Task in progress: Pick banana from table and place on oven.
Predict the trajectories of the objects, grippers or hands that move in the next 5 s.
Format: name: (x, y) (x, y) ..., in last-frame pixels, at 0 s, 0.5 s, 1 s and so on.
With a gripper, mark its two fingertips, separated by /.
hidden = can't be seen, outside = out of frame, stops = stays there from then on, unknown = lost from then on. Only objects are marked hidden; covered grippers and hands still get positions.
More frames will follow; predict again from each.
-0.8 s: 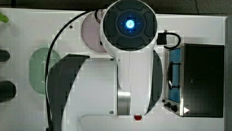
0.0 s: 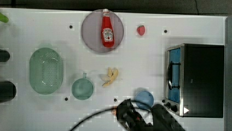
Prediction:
gripper: (149, 130)/(128, 106) (126, 92)/(110, 77) (125, 89)/(113, 77) (122, 82)/(111, 71) (118, 91)/(108, 80) (111, 83)/(106, 76) (112, 80)/(109, 76) (114, 73)/(110, 68) (123, 78)/(117, 70) (142, 74)/(135, 66) (193, 77)/(186, 69)

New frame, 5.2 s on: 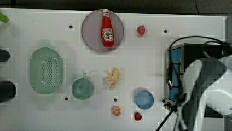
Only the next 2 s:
gripper: (204, 81)/(198, 74) (221, 92)/(212, 84) (225, 89)/(208, 76) (214, 84)/(195, 69) (162, 81)/(141, 64)

